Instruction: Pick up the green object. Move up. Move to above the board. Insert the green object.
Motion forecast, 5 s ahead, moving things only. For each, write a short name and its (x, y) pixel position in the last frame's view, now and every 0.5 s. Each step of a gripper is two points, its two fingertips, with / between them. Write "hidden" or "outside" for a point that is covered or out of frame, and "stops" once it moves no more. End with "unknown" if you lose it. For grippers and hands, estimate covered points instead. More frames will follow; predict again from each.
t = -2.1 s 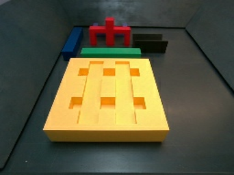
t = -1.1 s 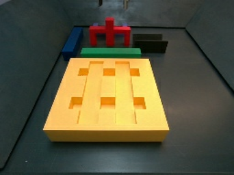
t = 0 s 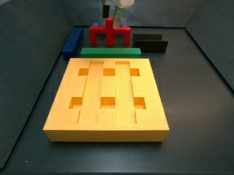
green rectangular bar: (111, 55) (111, 55) (111, 55) (111, 55) (111, 55) (111, 55) (111, 56) (111, 54) (113, 51) (113, 33) (112, 14)
robot gripper: (106, 18)/(116, 28) (107, 27)/(112, 40) (108, 35)/(109, 49) (104, 43)/(104, 58) (105, 46)/(104, 61) (107, 50)/(107, 60) (109, 53)/(109, 59) (109, 52)/(109, 58) (110, 49)/(110, 55) (110, 31)/(110, 37) (109, 14)/(109, 18)

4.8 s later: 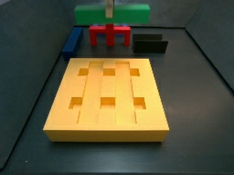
green rectangular bar: (112, 14) hidden hidden hidden hidden hidden hidden (99, 12) (86, 40) (87, 58) (88, 73)
robot gripper: (109, 14)/(109, 18) outside outside outside outside outside outside outside (78, 35)/(100, 37) (77, 55)/(99, 56) (78, 70)/(99, 71)

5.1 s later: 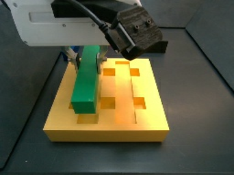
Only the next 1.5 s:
green rectangular bar: (88, 76) (91, 83) (92, 86) (90, 87)
robot gripper: (78, 73)/(99, 74) (81, 80)/(101, 81) (82, 84)/(102, 85) (81, 84)/(101, 85)

